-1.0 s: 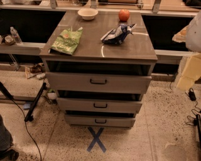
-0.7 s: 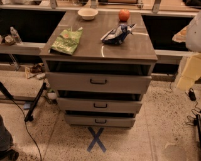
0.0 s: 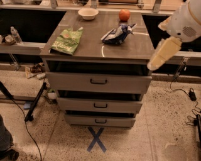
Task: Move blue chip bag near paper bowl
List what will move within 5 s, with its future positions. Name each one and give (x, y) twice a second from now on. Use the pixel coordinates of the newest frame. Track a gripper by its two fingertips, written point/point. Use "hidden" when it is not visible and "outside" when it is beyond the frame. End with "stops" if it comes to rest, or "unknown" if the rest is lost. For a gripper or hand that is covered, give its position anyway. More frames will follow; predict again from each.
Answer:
blue chip bag: (118, 34) (118, 34) (118, 34) (118, 34) (118, 34) (118, 34) (118, 33) (118, 31) (114, 29) (112, 24) (110, 20)
robot gripper: (150, 68)/(152, 59) (135, 55)/(138, 48) (134, 53)/(137, 46) (131, 51)/(134, 44) (126, 46)/(129, 39) (122, 40)/(124, 34) (120, 36)/(121, 32) (119, 33)/(120, 30) (116, 29)/(117, 27) (113, 23)/(114, 21) (110, 19)/(110, 17)

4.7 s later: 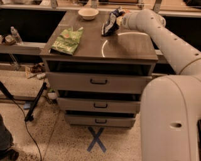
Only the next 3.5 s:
blue chip bag: (112, 22) (109, 19) (104, 17) (99, 16) (95, 17) (94, 20) stops
robot gripper: (112, 21)/(113, 19) (109, 18)/(109, 16) (104, 15)/(104, 13) (98, 13)/(99, 11) (94, 12)/(95, 10) (86, 12)/(93, 8) (91, 10)/(100, 6) (104, 7)/(111, 3)

